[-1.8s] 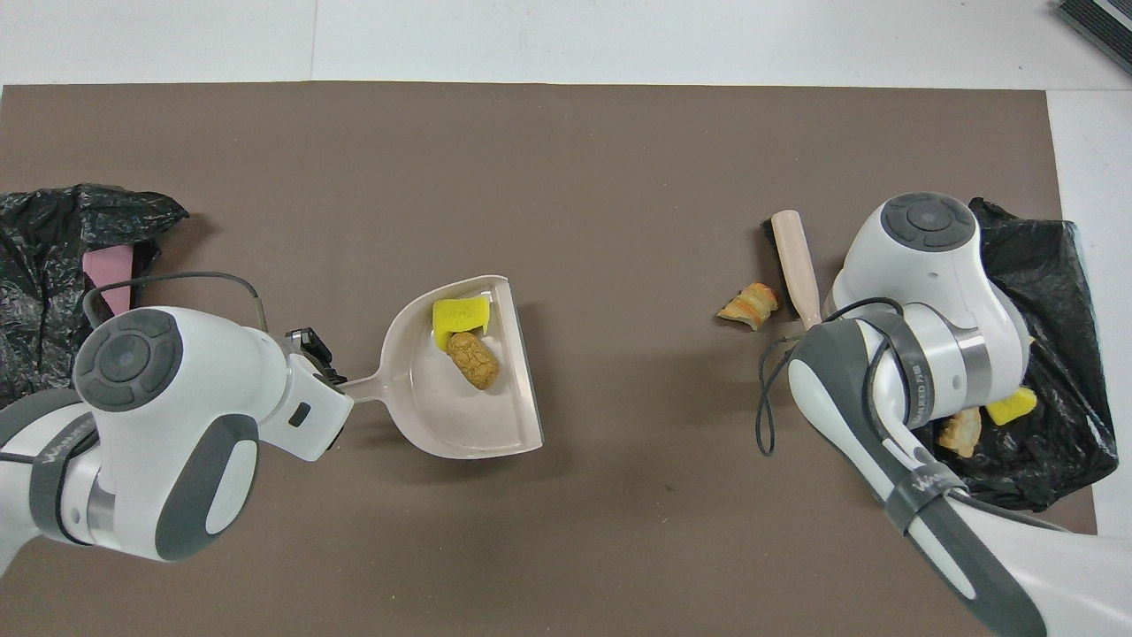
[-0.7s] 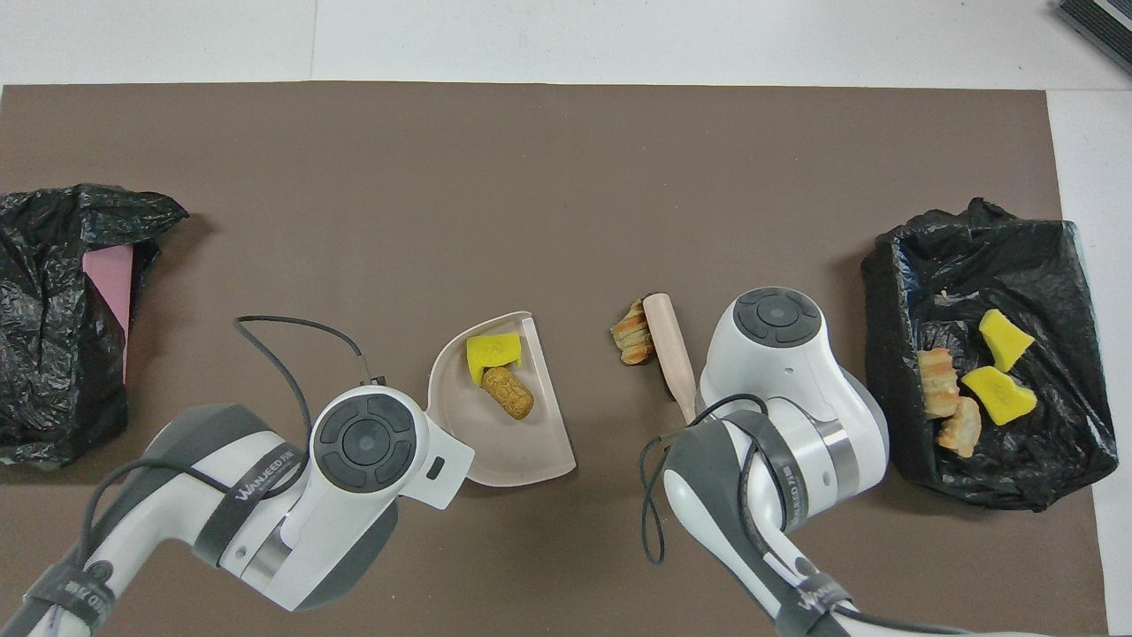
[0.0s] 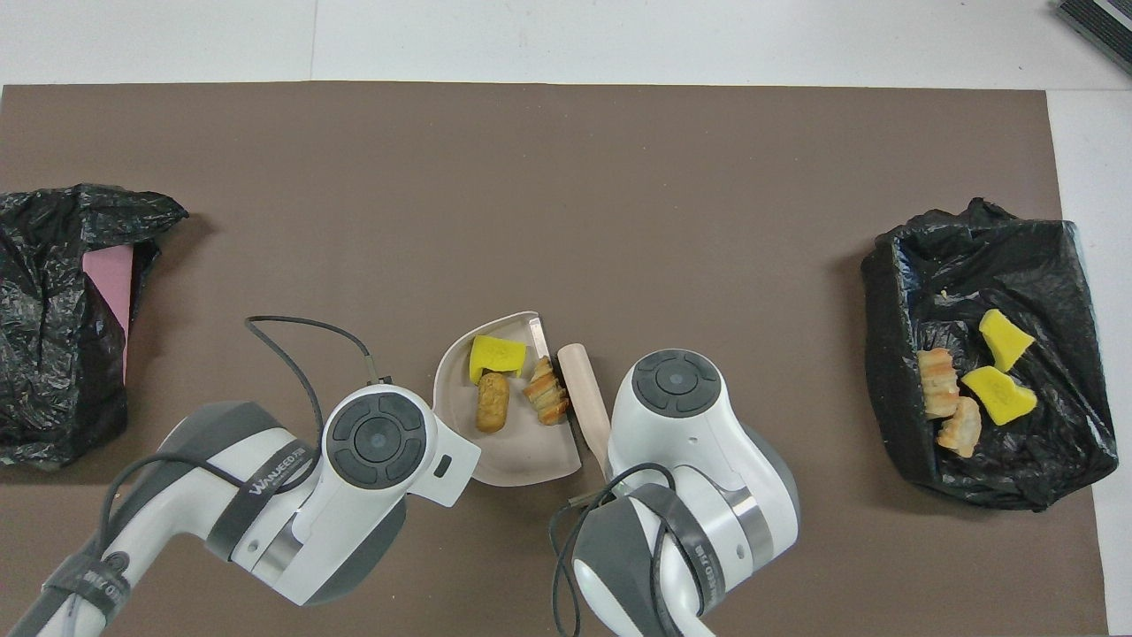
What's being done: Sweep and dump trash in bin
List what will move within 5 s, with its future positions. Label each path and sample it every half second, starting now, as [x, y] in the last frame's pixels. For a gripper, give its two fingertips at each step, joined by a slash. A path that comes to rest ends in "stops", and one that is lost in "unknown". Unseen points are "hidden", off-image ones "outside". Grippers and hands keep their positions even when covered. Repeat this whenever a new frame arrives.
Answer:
beige dustpan: [488, 403] [481, 379] [433, 342] [353, 330] [266, 323] [136, 345] [20, 367] [4, 363] hidden hidden hidden
beige hand brush: [592, 423] [577, 428] [584, 464] [562, 511] [534, 559] stops
yellow sponge piece: [497, 356] [495, 333] [444, 295] [368, 281] [286, 272] [158, 295] [48, 318] hidden hidden hidden hidden
brown nugget: [493, 402] [474, 398] [421, 363] [342, 352] [257, 345] [128, 363] [18, 382] hidden hidden [3, 344] [2, 357]
striped pastry piece: [547, 391] [524, 386] [474, 348] [396, 336] [313, 330] [186, 352] [62, 368] [2, 350] hidden [44, 357] [35, 356]
robot's left gripper: [404, 438]/[398, 417] [397, 413]/[392, 392] [337, 372]/[333, 350] [242, 357]/[239, 333] [158, 348]/[157, 323] outside outside outside outside outside outside
robot's right gripper: [631, 531]/[613, 538] [623, 540]/[603, 547] [614, 584]/[592, 587] outside outside outside outside [557, 600]/[488, 593] [632, 510]/[556, 495] [734, 425]/[651, 409] [882, 369]/[788, 350]

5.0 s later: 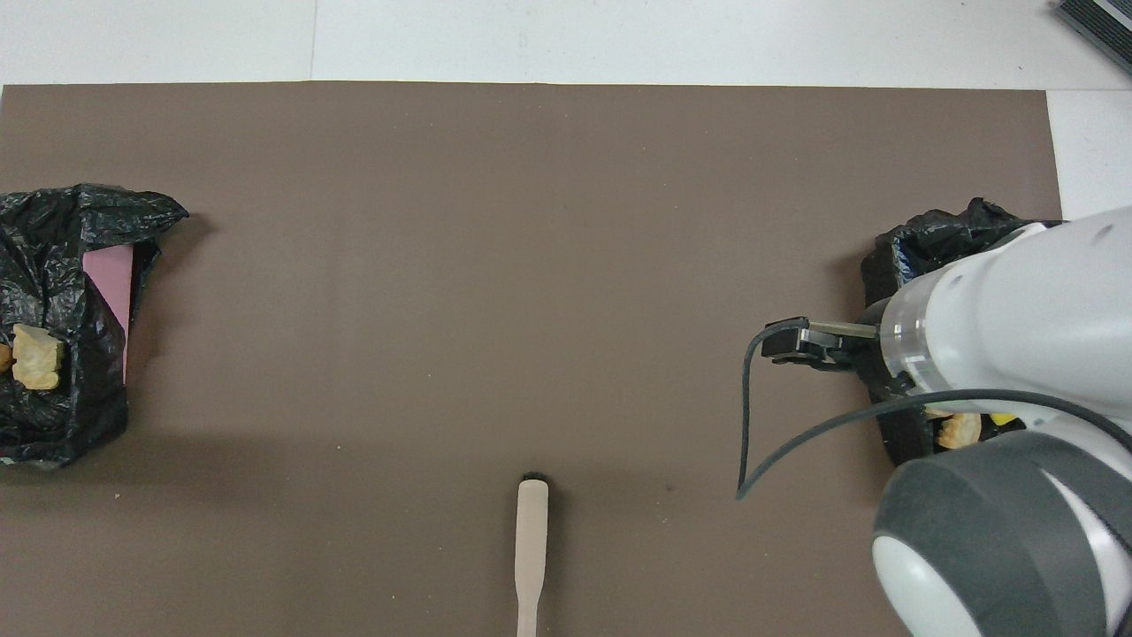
beige dustpan: hidden [2, 363] [24, 354] [148, 344] [289, 321] [417, 292] [478, 288] [517, 290] [524, 297] stops
robot's left gripper: outside outside outside [99, 427]/[72, 412] [275, 407]/[247, 400] [404, 387]/[377, 383] [493, 369]/[469, 369] [531, 369]/[509, 369] [539, 356]/[491, 360] [464, 287]/[395, 302] [318, 257]/[243, 264]
robot's right gripper: [880, 369]/[786, 351] [983, 362]/[883, 340] [1048, 342]/[940, 330] [1071, 321]/[963, 312] stops

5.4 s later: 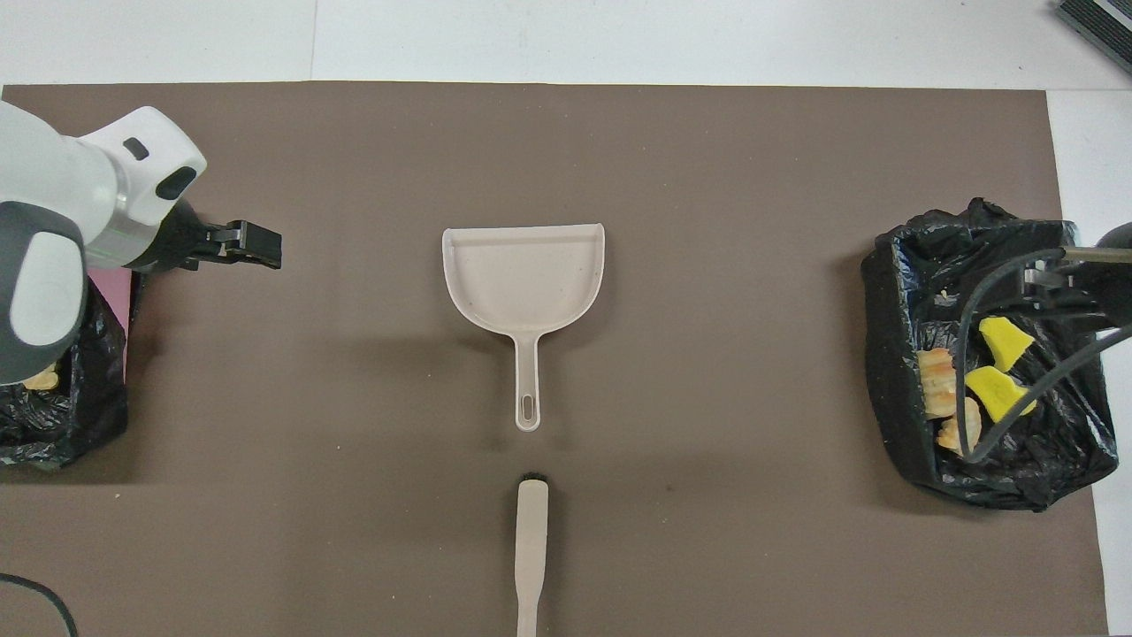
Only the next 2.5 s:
robot's left gripper: [212, 263]/[132, 262] [131, 290]/[40, 285] [104, 316]/[4, 307] [94, 321]/outside stops

